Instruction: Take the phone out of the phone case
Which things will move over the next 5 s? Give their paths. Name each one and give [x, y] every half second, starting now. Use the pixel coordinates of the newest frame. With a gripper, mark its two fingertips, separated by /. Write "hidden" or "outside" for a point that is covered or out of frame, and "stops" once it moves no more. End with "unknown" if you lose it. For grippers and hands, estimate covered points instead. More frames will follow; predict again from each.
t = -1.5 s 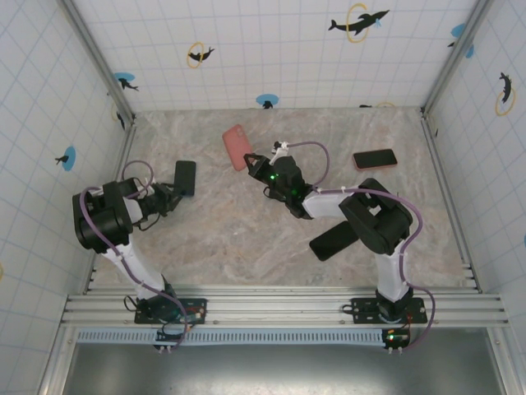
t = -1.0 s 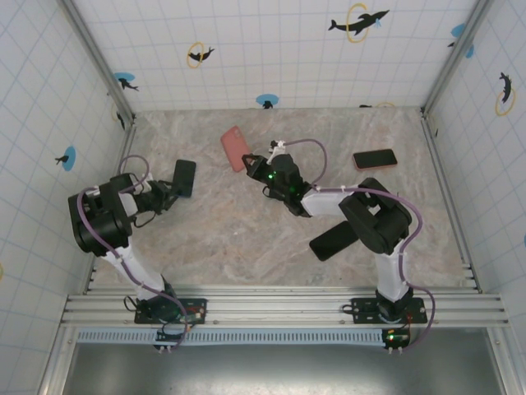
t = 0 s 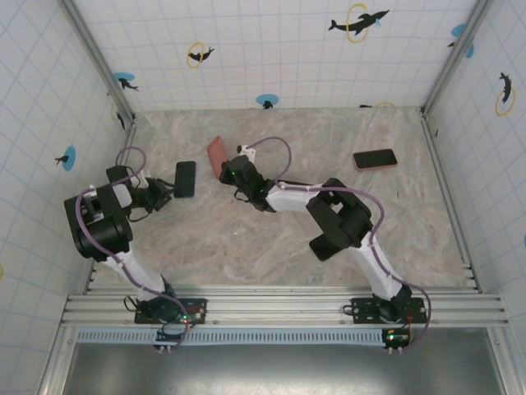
pink phone case: [219, 158] [215, 164] [211, 170] [207, 176] stops
robot's left gripper: [171, 197]/[176, 188] [167, 204]/[174, 194] [166, 205]/[174, 193] [168, 206]/[175, 194] [167, 191]/[180, 179] [191, 181]/[210, 172] [204, 178]/[224, 172] [205, 173]/[225, 166] [207, 176]/[227, 169] [210, 180]/[229, 173] [212, 178]/[231, 174]
robot's right gripper: [224, 164]/[226, 164] [218, 177]/[220, 178] [212, 182]/[217, 183] [214, 187]/[221, 188] [228, 172]/[246, 167] [270, 180]/[287, 161] [298, 195]/[309, 174] [299, 203]/[307, 182] [297, 201]/[304, 180] [295, 204]/[299, 185] [294, 203]/[298, 185]

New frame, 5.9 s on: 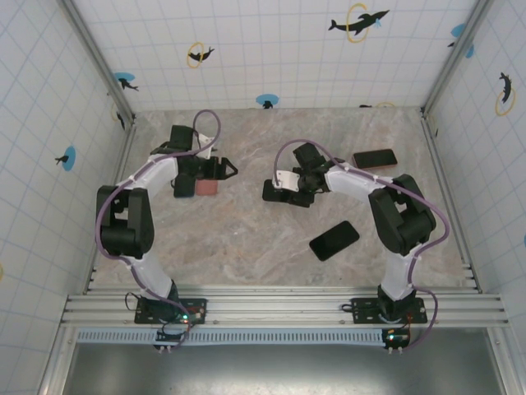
black phone: [285, 192] [277, 192] [269, 188] [266, 185] [265, 182] [265, 180] [267, 165] [268, 152] [268, 142] [269, 132] [270, 127]
black phone case: [285, 192] [277, 192] [269, 188] [266, 185] [265, 182] [265, 180] [267, 165] [268, 152] [268, 142] [269, 132] [270, 127]
robot's left gripper: [220, 173]/[237, 172] [233, 177]/[248, 179] [241, 177]/[252, 179] [250, 177]/[253, 176] [252, 176]/[254, 176] [256, 175]/[256, 175] [256, 167]/[257, 167] [253, 141]/[254, 140] [258, 136]/[258, 135] stops
robot's right gripper: [290, 202]/[292, 182] [284, 206]/[285, 185] [276, 199]/[276, 176] [272, 193]/[273, 171] [270, 193]/[272, 170] [272, 191]/[273, 169] [278, 194]/[286, 169] [290, 159]/[307, 159] [283, 139]/[288, 147] [272, 133]/[274, 137] [272, 133]/[272, 134]

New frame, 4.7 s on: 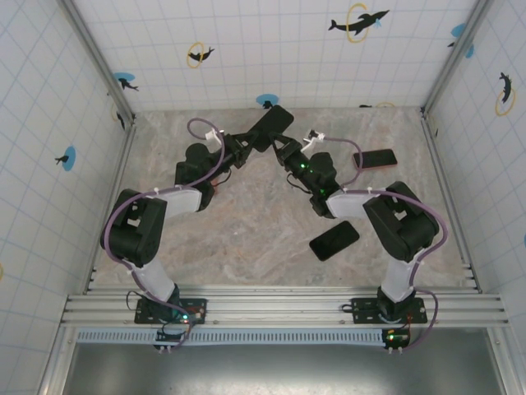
black phone: [270, 128] [271, 126] [270, 128] [265, 132] [261, 136] [259, 140] [260, 142] [257, 138] [265, 132] stops
black phone case: [270, 128] [271, 126] [270, 128] [265, 132] [261, 136] [259, 140] [260, 142] [257, 138] [265, 132] stops
robot's left gripper: [258, 134]/[258, 133] [259, 135]/[258, 129] [260, 122]/[263, 115] [262, 120]/[264, 115] [264, 121]/[265, 117] [264, 125]/[264, 124] [263, 126]/[264, 125] [254, 124]/[254, 122] [259, 119]/[259, 117] stops
robot's right gripper: [271, 133]/[272, 136] [273, 132]/[273, 133] [276, 132]/[276, 133] [271, 135]/[271, 136] [268, 140]/[267, 141] [268, 143]/[268, 145] [269, 142]/[269, 147] [276, 149]/[277, 153] [271, 153]/[272, 157] [270, 151]/[270, 153] [266, 153]/[267, 155]

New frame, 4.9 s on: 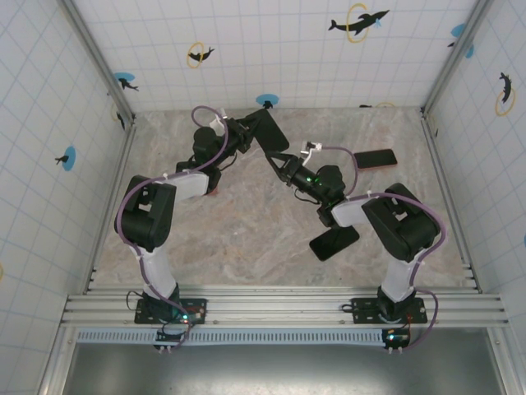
black phone: [267, 132] [266, 133] [265, 131] [264, 127] [264, 124] [260, 123] [257, 128] [255, 133] stops
black phone case: [267, 132] [266, 133] [265, 131] [264, 127] [264, 124] [260, 123] [257, 128] [255, 133] stops
robot's left gripper: [260, 119]/[260, 117] [259, 121]/[259, 119] [258, 118]/[257, 117] [256, 115]/[256, 114] [256, 111]/[256, 109] [254, 108]/[254, 106] [255, 108]/[255, 108] [258, 116]/[258, 116] stops
robot's right gripper: [267, 152]/[267, 154] [265, 155]/[266, 156] [266, 152]/[266, 153] [264, 150]/[265, 150] [267, 149]/[268, 149] [275, 149]/[280, 147] [276, 158]/[279, 150] [264, 164]/[264, 157] [261, 165]/[261, 160] stops

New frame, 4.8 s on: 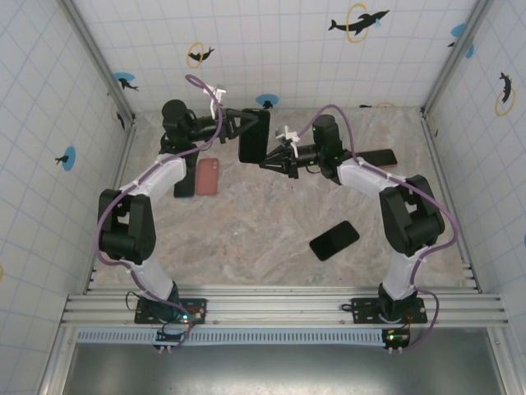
black phone: [254, 136] [252, 135] [254, 133] [254, 129] [253, 125] [253, 120] stops
black phone case: [254, 136] [252, 135] [254, 133] [254, 129] [253, 125] [253, 121] stops
robot's left gripper: [258, 118]/[258, 119] [256, 117]/[256, 118] [257, 114]/[257, 115] [257, 110]/[257, 111] [251, 103]/[251, 102] stops
robot's right gripper: [259, 164]/[259, 162] [259, 162]/[259, 160] [260, 151]/[260, 150] [260, 143]/[261, 139] [282, 138]/[285, 137] [278, 133]/[279, 133] [275, 132]/[276, 133] [273, 133]/[273, 134] [273, 132]/[273, 133] [271, 135]/[271, 136] [263, 134]/[263, 135]

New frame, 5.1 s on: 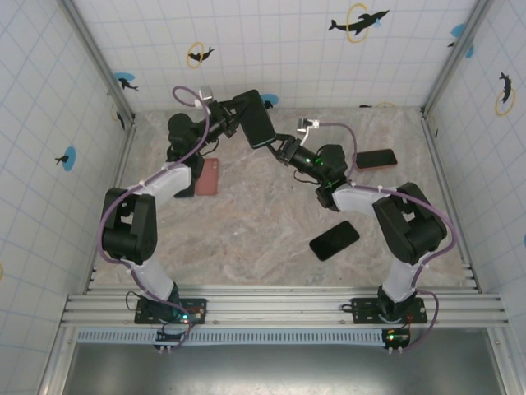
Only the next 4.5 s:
black phone: [255, 119] [256, 121] [257, 120] [265, 119] [269, 116] [266, 118] [265, 122] [264, 126] stops
black phone case: [255, 120] [256, 121] [257, 121] [265, 119] [269, 117] [266, 120] [265, 124] [264, 127] [263, 130] [262, 132]
robot's left gripper: [250, 101]/[250, 100] [249, 105]/[249, 102] [250, 113]/[249, 104] [246, 134]/[246, 122] [260, 143]/[259, 131] [264, 140]/[263, 129] [265, 140]/[263, 130] [263, 140]/[261, 133] [262, 139]/[262, 138] [262, 140]/[261, 139]
robot's right gripper: [261, 134]/[262, 135] [262, 133]/[262, 133] [264, 130]/[264, 131] [271, 129]/[271, 129] [272, 125]/[272, 126] [269, 128]/[270, 129] [268, 129]/[268, 130] [265, 139]/[265, 139] stops

